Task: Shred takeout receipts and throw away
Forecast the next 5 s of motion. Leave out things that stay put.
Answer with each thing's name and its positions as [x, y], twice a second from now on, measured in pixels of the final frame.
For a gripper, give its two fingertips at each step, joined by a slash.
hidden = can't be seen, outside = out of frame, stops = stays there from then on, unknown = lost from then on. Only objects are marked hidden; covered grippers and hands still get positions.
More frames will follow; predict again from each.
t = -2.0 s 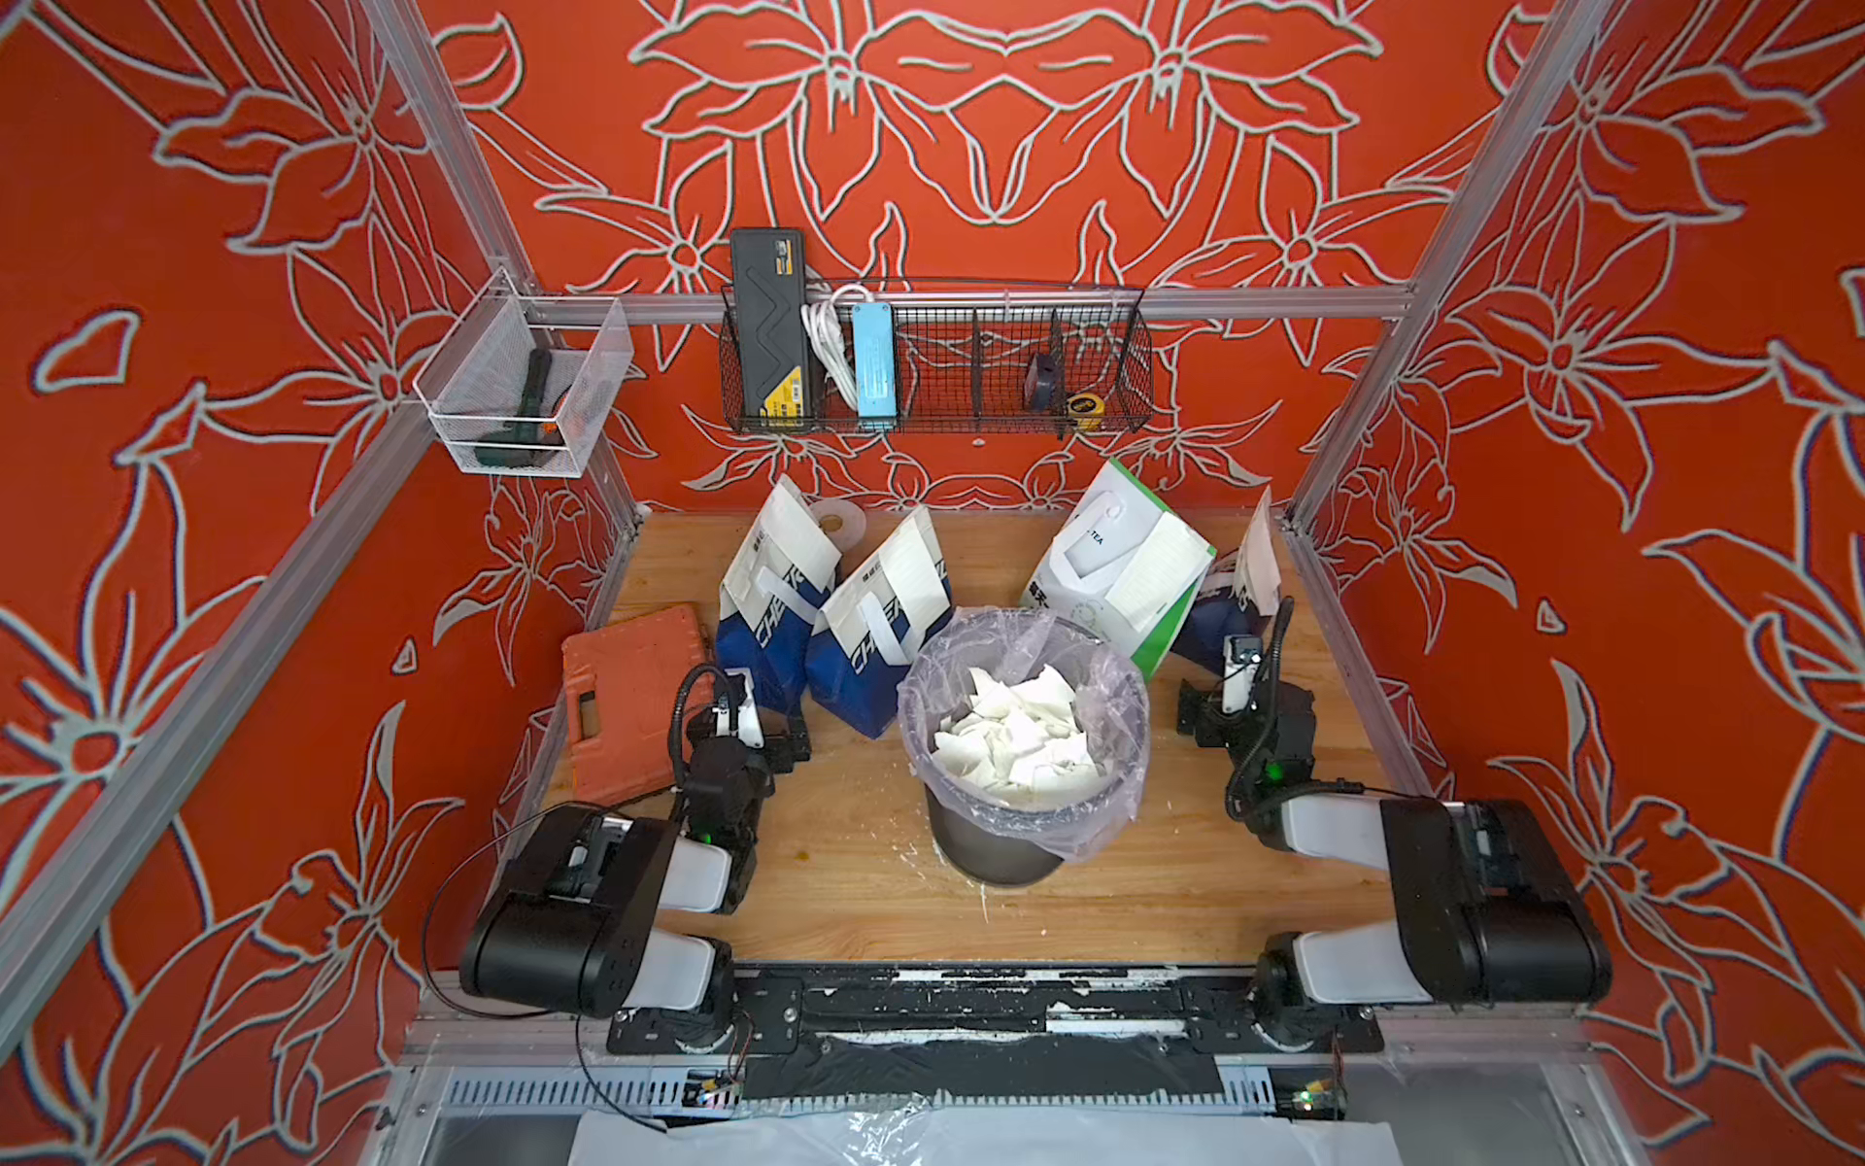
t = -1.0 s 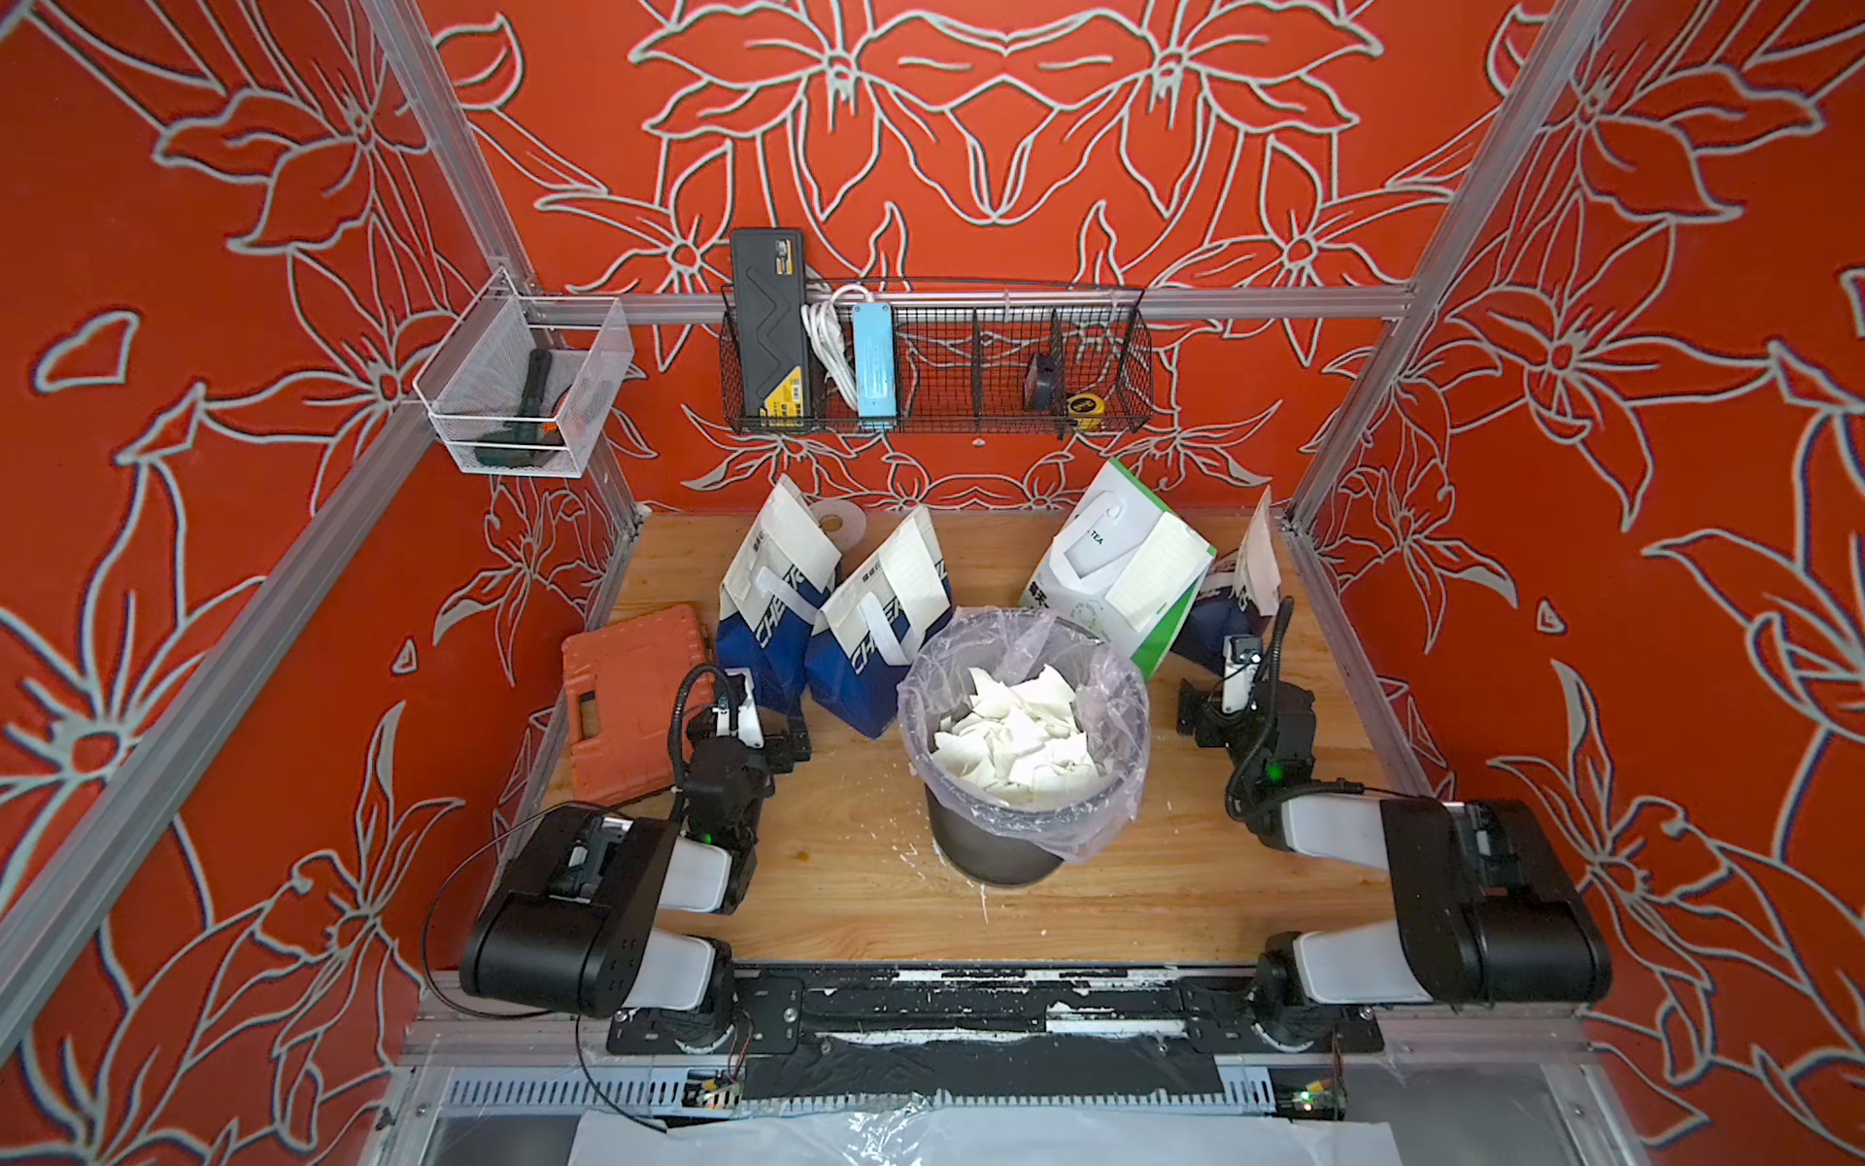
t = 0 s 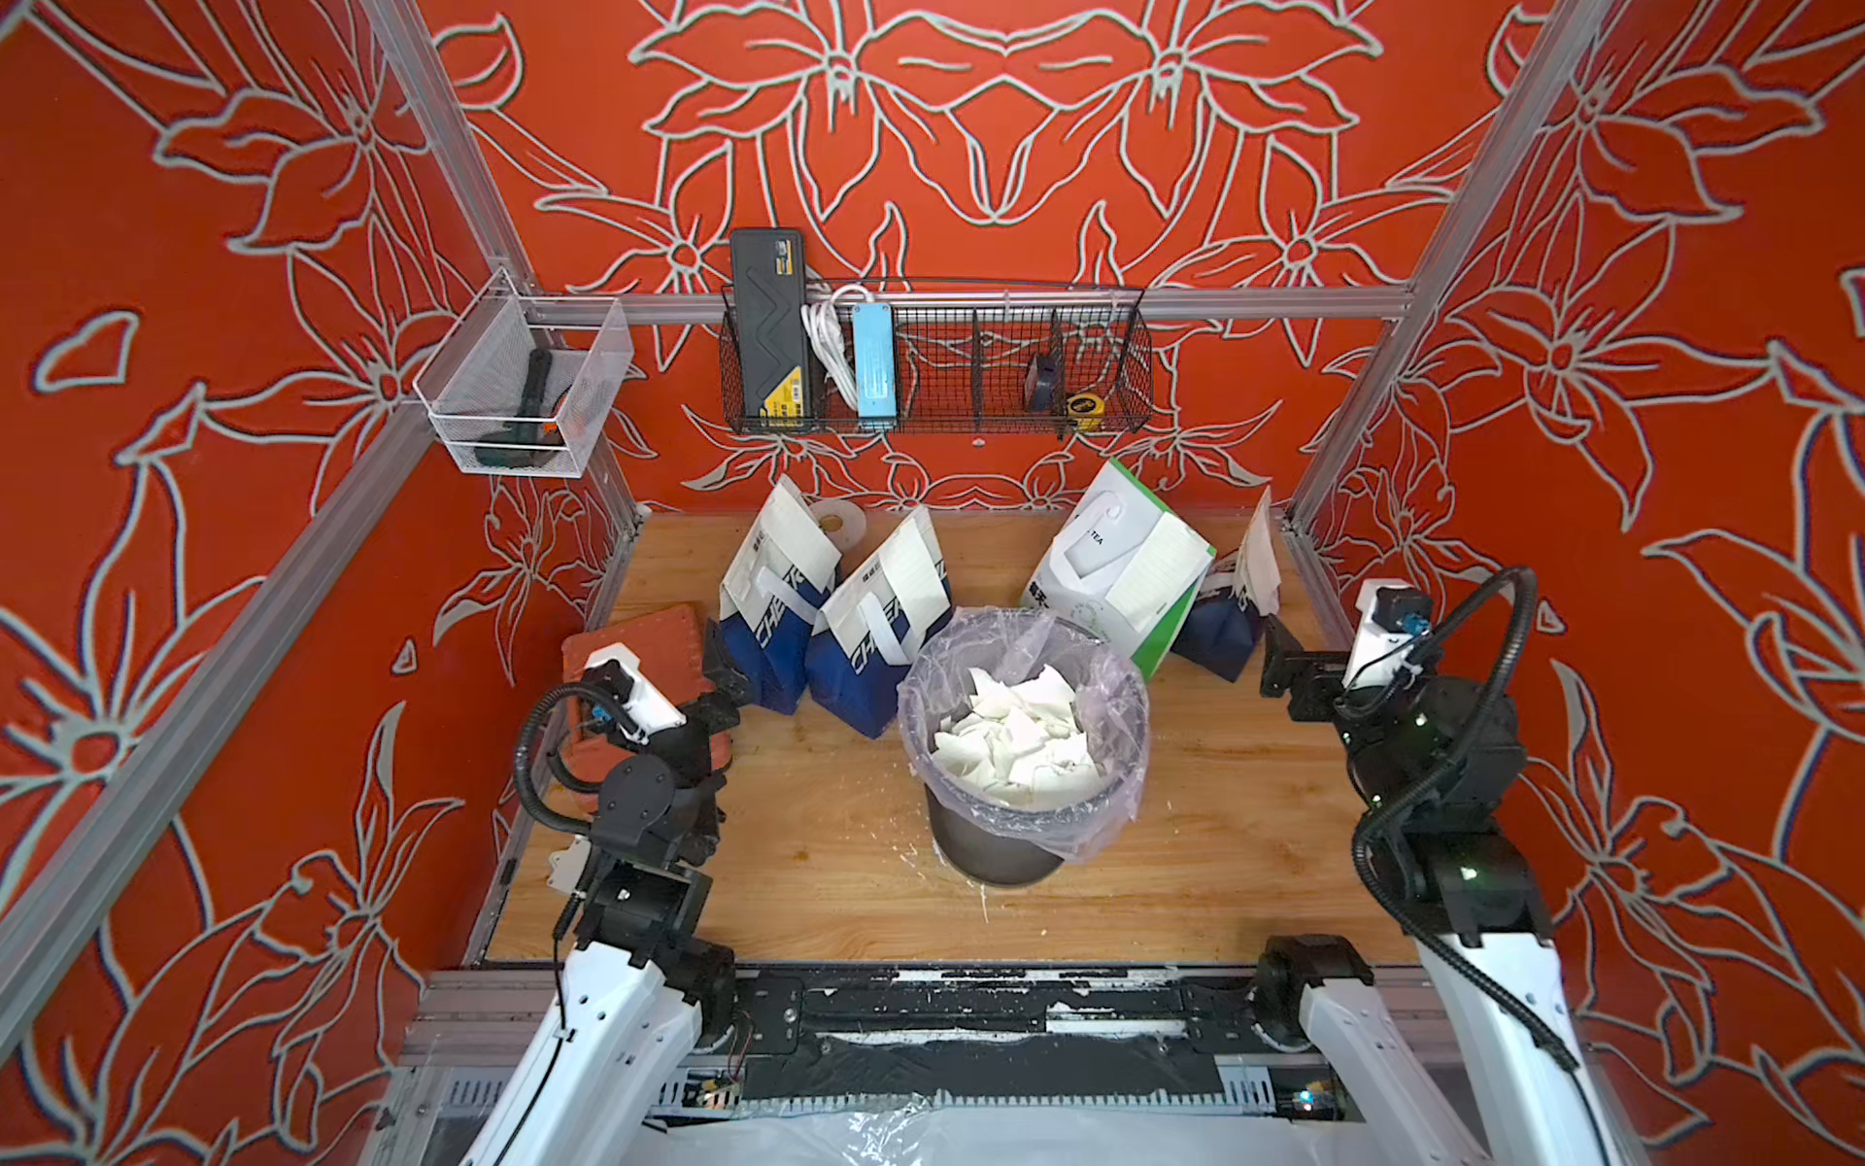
robot's left gripper: [634, 653]/[715, 624] [668, 562]/[751, 561] [725, 536]/[788, 550] [739, 559]/[763, 565] [756, 560]/[765, 563] [767, 566]/[768, 566] [766, 583]/[767, 584] stops
robot's right gripper: [1269, 617]/[1364, 617] [1189, 575]/[1257, 548] [1090, 584]/[1136, 546] [1017, 583]/[1057, 543] [964, 584]/[1000, 546] [927, 573]/[960, 540] [868, 569]/[896, 538] [825, 567]/[851, 538] [810, 551]/[836, 521] [808, 550]/[834, 521] [805, 556]/[823, 530]

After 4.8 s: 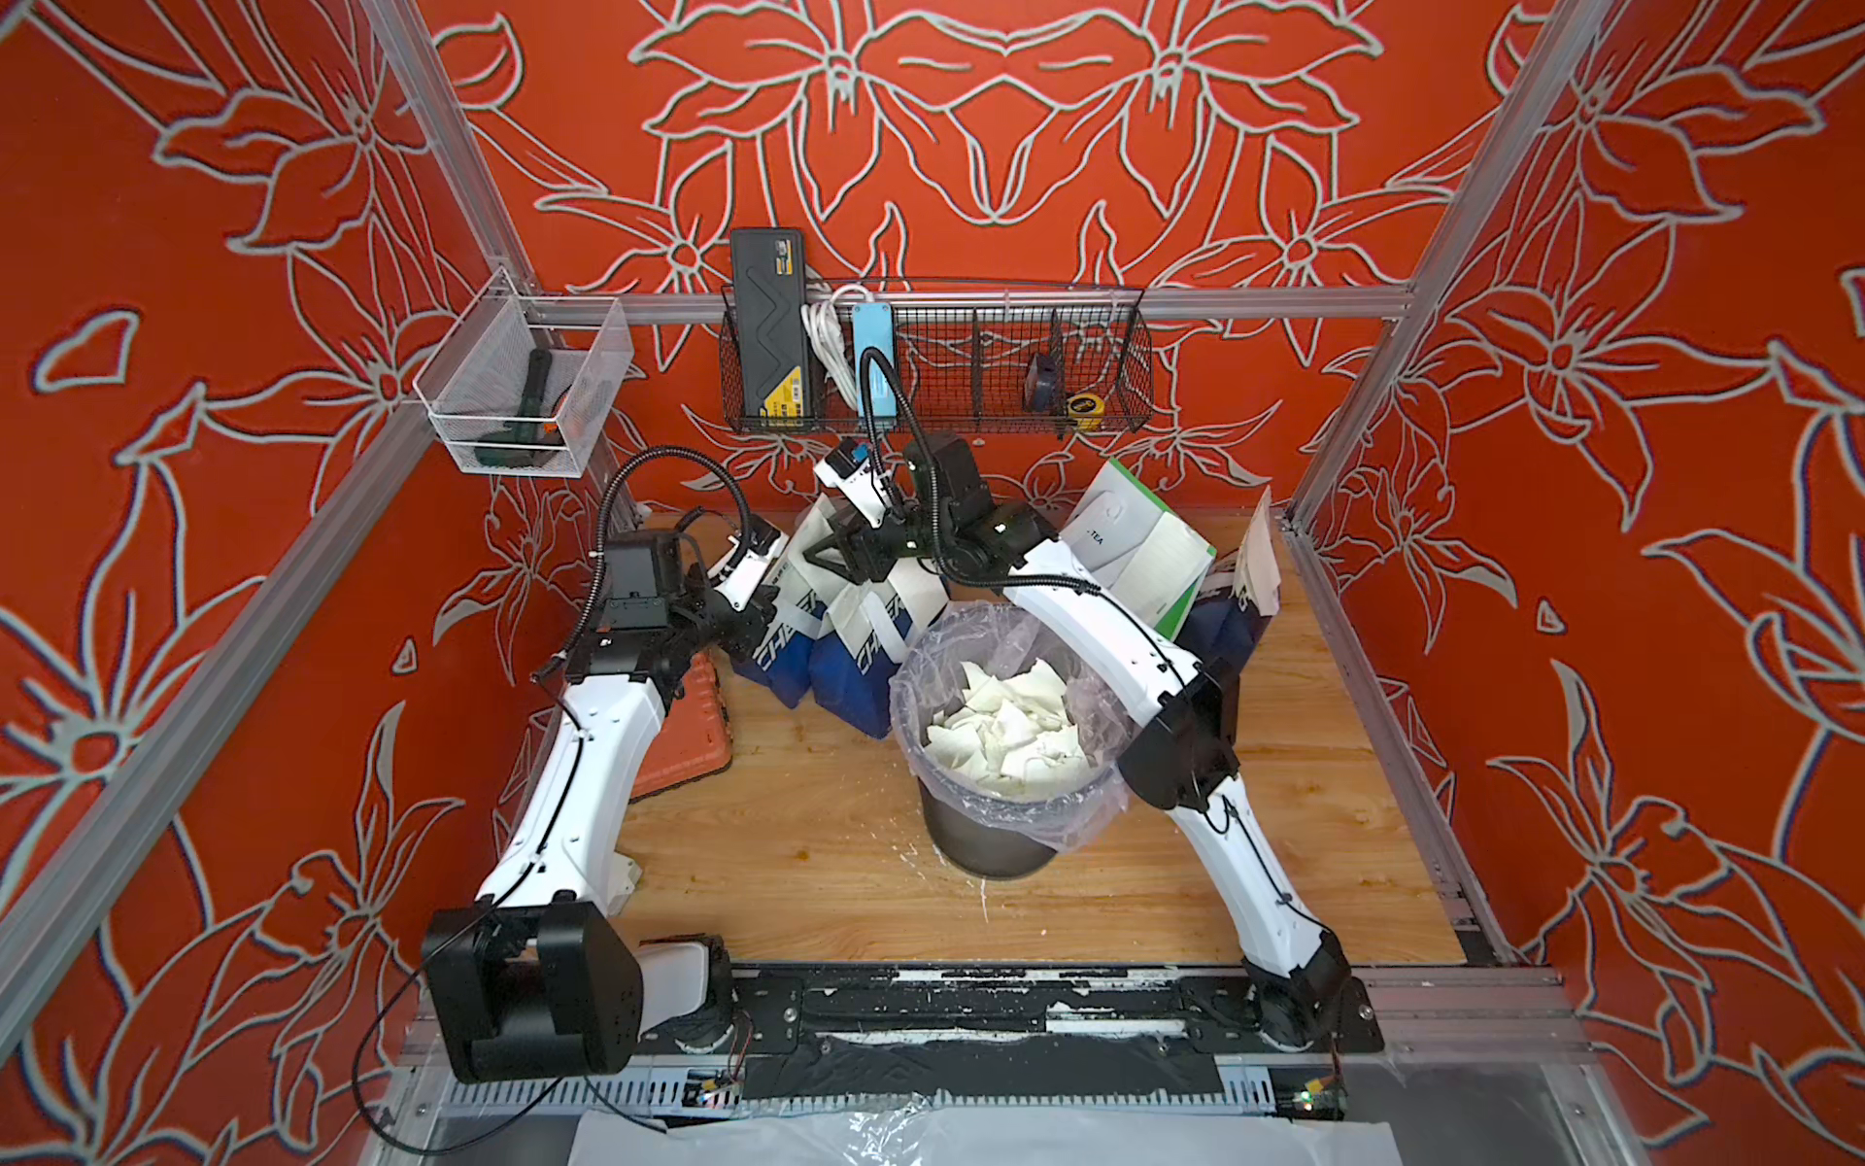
white paper receipt: [822, 551] [822, 551] [819, 551] [817, 551] [818, 551] [819, 540] [833, 512] [886, 483] [982, 527] [1007, 546] [1013, 555]
robot's left gripper: [777, 591]/[778, 592] [776, 591]/[777, 591] [778, 591]/[779, 592] [773, 588]/[774, 589] [767, 583]/[767, 584] [766, 584]/[767, 585] [758, 584]/[761, 586] [731, 566]/[782, 594] [792, 517]/[841, 564] [980, 575]/[999, 659] [1036, 581]/[1051, 632]
robot's right gripper: [805, 554]/[828, 526] [806, 555]/[822, 532] [808, 552]/[816, 542] [808, 547]/[809, 546] [805, 543]/[807, 542] [817, 538]/[819, 536] [837, 499]/[838, 497] [891, 465]/[893, 463] [992, 530]/[994, 527] [1033, 550]/[1034, 548] [1028, 559]/[1030, 558]

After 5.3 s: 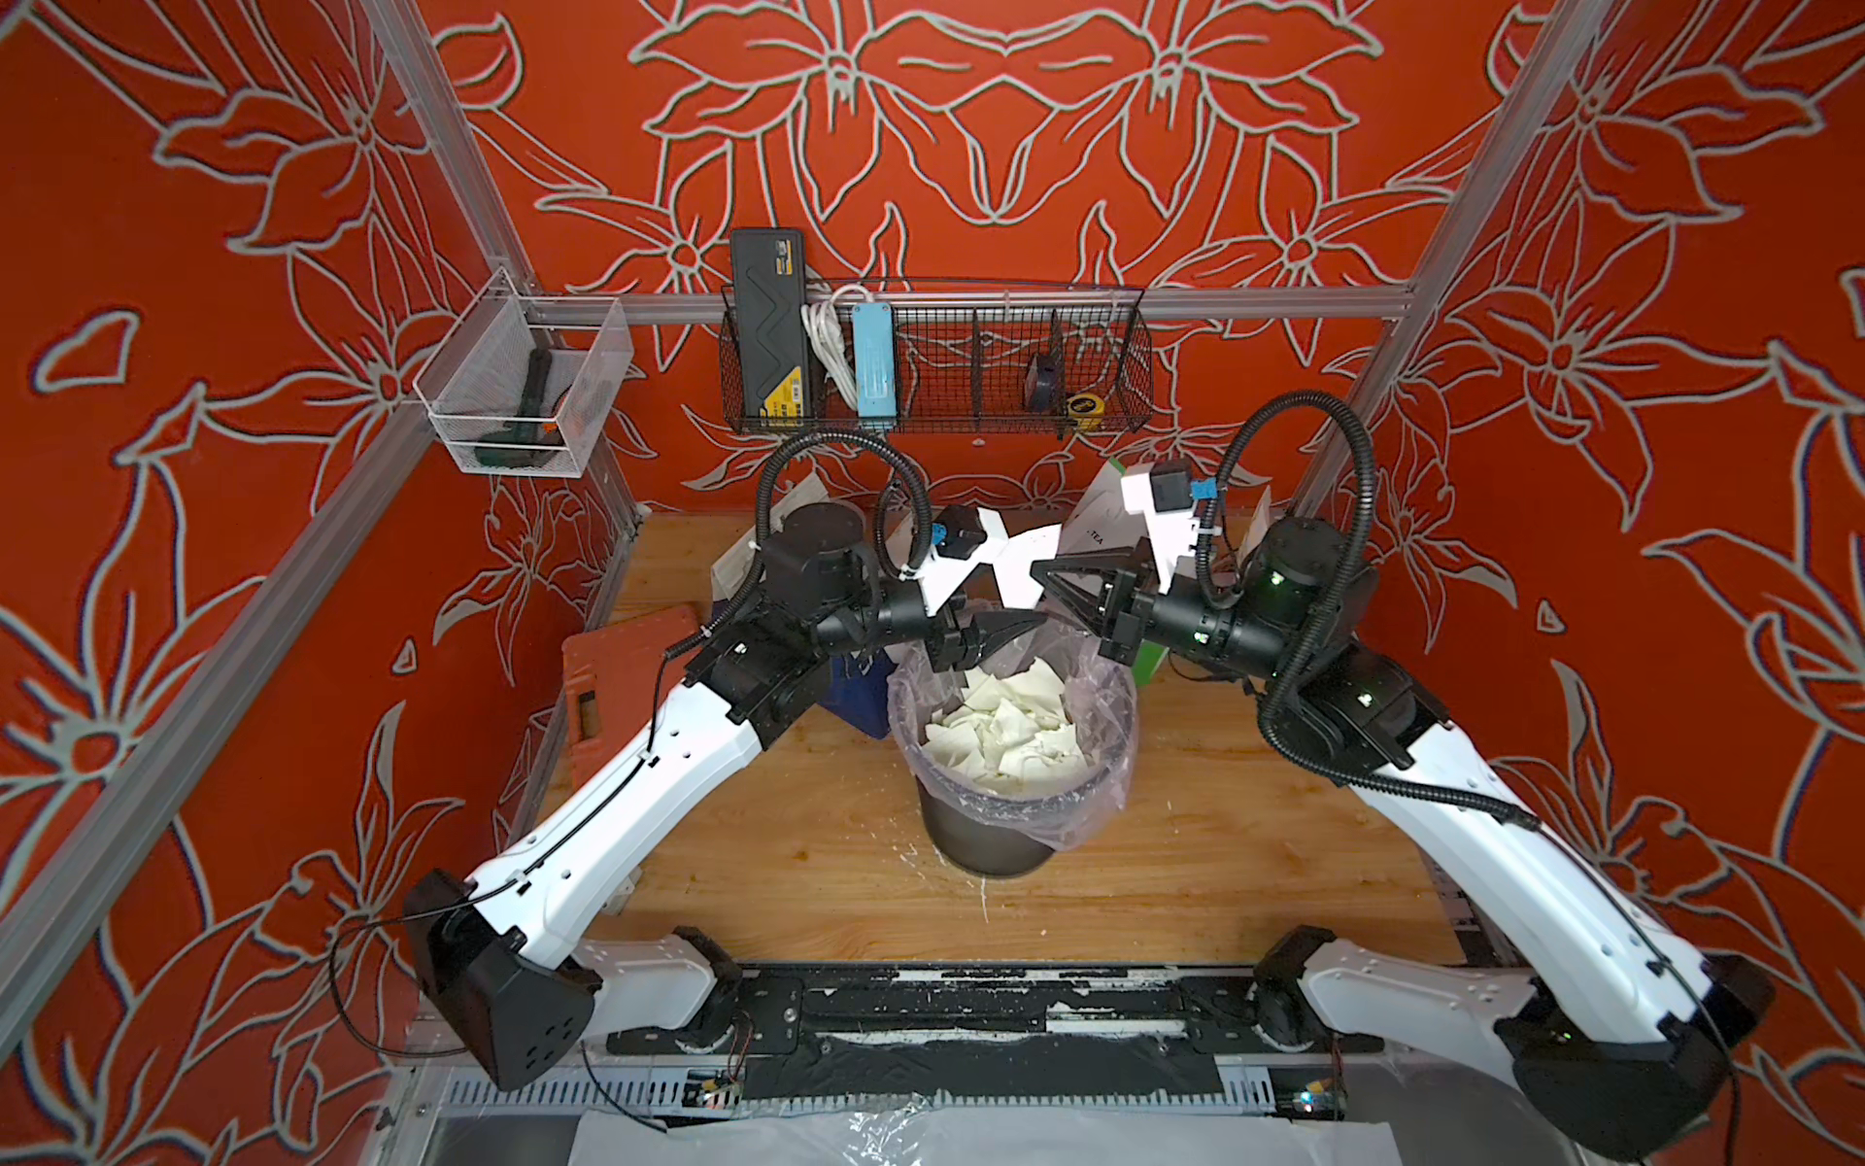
white paper receipt: [1017, 560] [1019, 564] [1023, 568] [1072, 600] [1058, 580] [1021, 582] [1016, 579] [1018, 579] [1000, 556] [1001, 578] [1002, 601]
robot's left gripper: [1024, 563]/[1045, 617] [1037, 584]/[1043, 604] [1035, 600]/[1035, 601] [1015, 579]/[1015, 580] [1017, 586]/[1039, 656] [1028, 595]/[1040, 648] [1027, 621]/[1028, 623] [1012, 598]/[1013, 599] [1001, 597]/[1002, 598] [1008, 639]/[1009, 640] [1007, 644]/[1007, 645]
robot's right gripper: [1032, 568]/[1033, 566] [1026, 574]/[1027, 573] [1031, 578]/[1033, 577] [1082, 594]/[1085, 593] [1072, 576]/[1073, 574] [1033, 590]/[1034, 589] [1032, 594]/[1033, 593] [1041, 610]/[1043, 608] [1054, 641]/[1065, 629] [1005, 624]/[1027, 585] [996, 617]/[996, 615]

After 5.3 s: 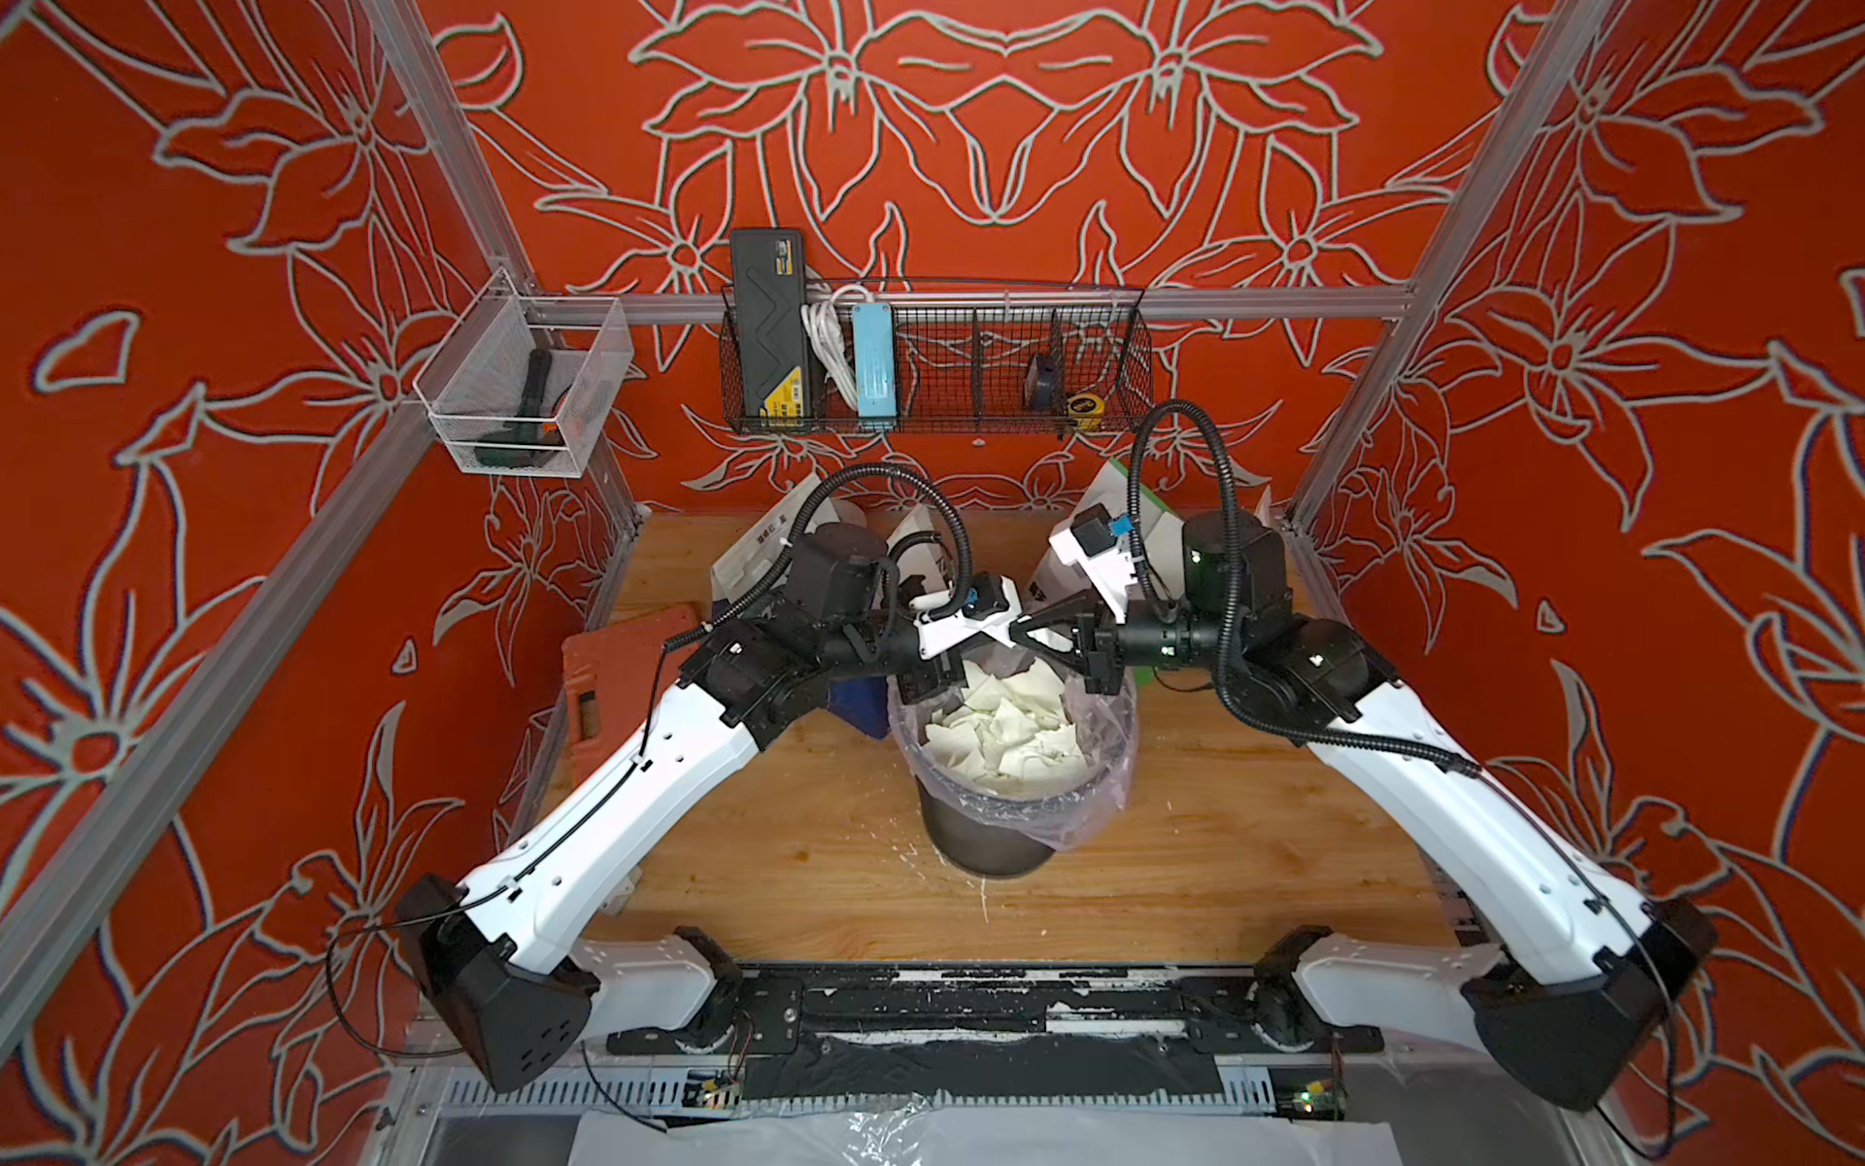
white paper receipt: [1002, 615] [1008, 615] [1014, 633] [1020, 644] [1025, 629] [1023, 626] [1040, 624] [1035, 621] [1037, 627] [1044, 636] [1045, 643]
robot's left gripper: [997, 636]/[998, 638] [994, 634]/[994, 636] [997, 650]/[997, 652] [1001, 650]/[1001, 652] [999, 621]/[999, 622] [987, 605]/[1003, 680] [1014, 628]/[1019, 669] [1017, 635]/[1017, 637] [1019, 631]/[1019, 632] [1014, 582]/[1028, 649] [1028, 636]/[1031, 690]
robot's right gripper: [1012, 631]/[1013, 629] [1034, 658]/[1045, 638] [998, 656]/[1010, 618] [1001, 638]/[1002, 636] [1054, 638]/[1056, 635] [1046, 635]/[1047, 633] [1021, 628]/[1021, 626] [1021, 630]/[1022, 628] [1031, 634]/[1032, 632] [1056, 651]/[1057, 649] [1031, 632]/[1032, 631]

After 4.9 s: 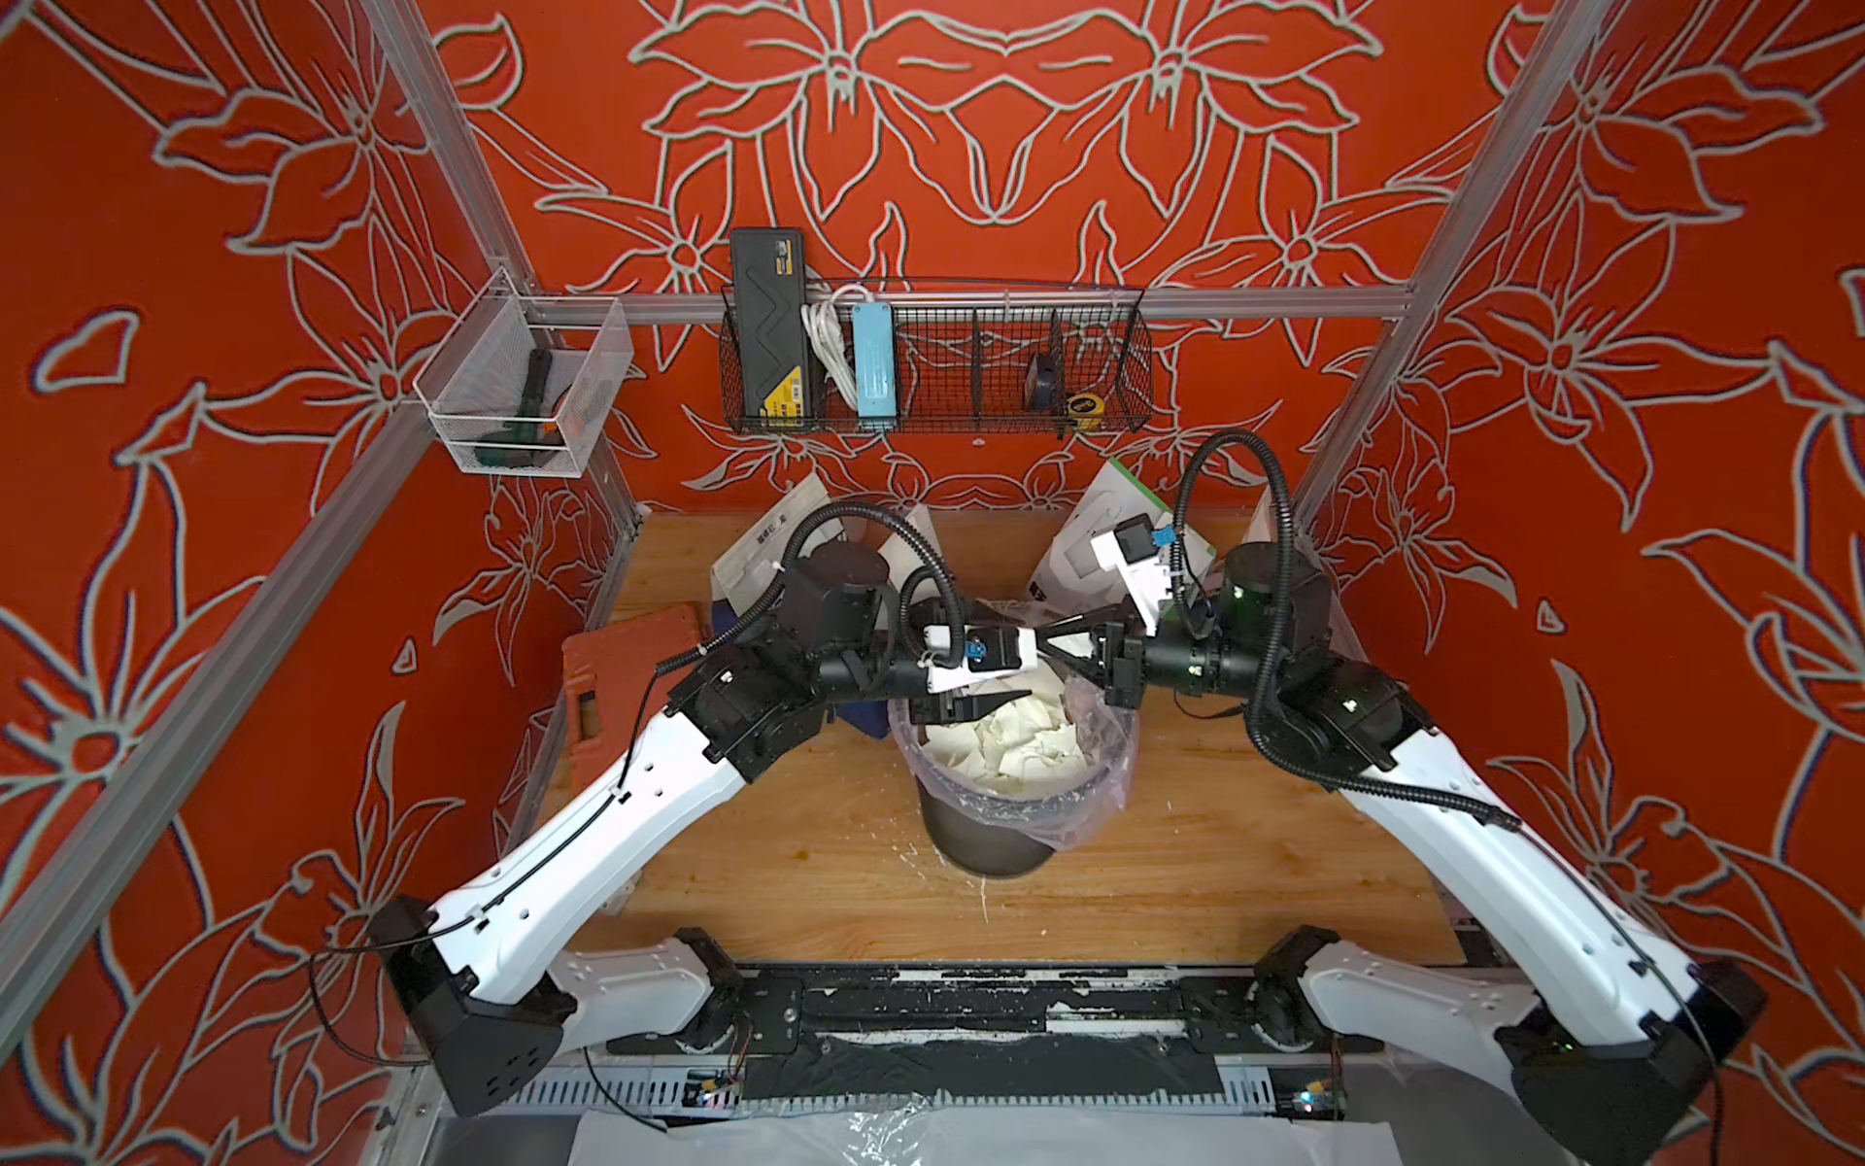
robot's left gripper: [1023, 630]/[1028, 692] [1020, 620]/[1024, 662] [1020, 612]/[1022, 634] [1022, 621]/[1022, 622] [1013, 607]/[1013, 609] [1017, 583]/[1017, 585] [1005, 547]/[1019, 575] [1020, 607]/[1047, 680] [1045, 639]/[1062, 697] [1058, 640]/[1070, 673] [1068, 641]/[1071, 648]
robot's right gripper: [1033, 638]/[1034, 636] [1020, 625]/[1020, 624] [1016, 624]/[1017, 624] [1020, 624]/[1021, 623] [1033, 632]/[1035, 631] [1035, 649]/[1036, 648] [1059, 681]/[1061, 680] [1066, 675]/[1066, 672] [1067, 657]/[1068, 654] stops

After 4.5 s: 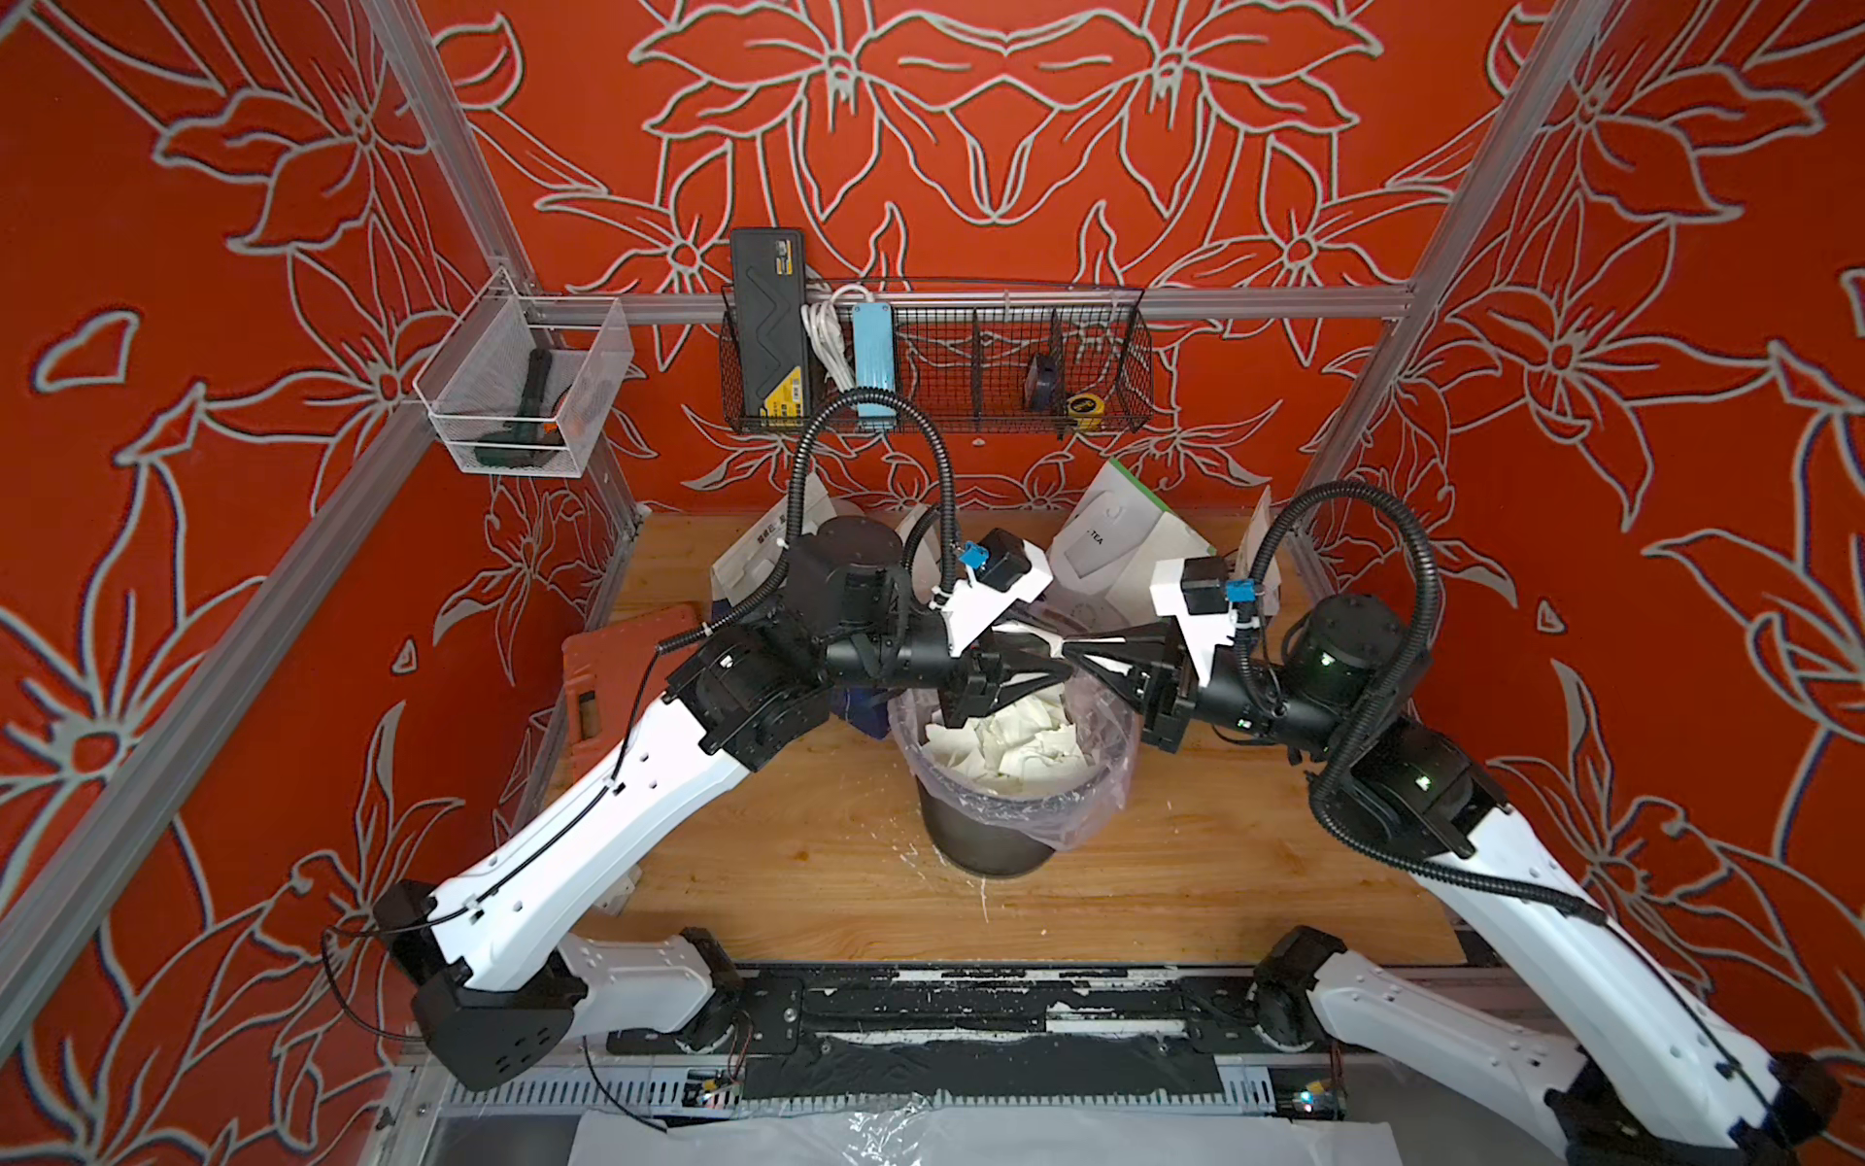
white paper receipt: [1043, 638] [1049, 635] [1058, 641] [1090, 666] [1120, 684] [1074, 675] [1037, 669] [1037, 665] [1035, 660] [1049, 644] [1061, 637]
robot's left gripper: [1058, 640]/[1070, 673] [1068, 641]/[1071, 648] [1061, 629]/[1061, 630] [1063, 612]/[1063, 613] [995, 554]/[996, 555] [1026, 623]/[1027, 624] [1036, 666]/[1036, 667] [1031, 656]/[1038, 669] [1027, 645]/[1028, 646] [1031, 644]/[1032, 645] [1008, 623]/[1028, 654]
robot's right gripper: [1065, 644]/[1066, 641] [1065, 645]/[1066, 642] [1069, 645]/[1070, 642] [1061, 637]/[1062, 634] [1089, 671]/[1089, 668] [1032, 703]/[1052, 659] [1025, 680]/[1032, 659] [1029, 674]/[1029, 671] [1037, 675]/[1038, 672] [1061, 660]/[1062, 657] [1080, 648]/[1082, 645]

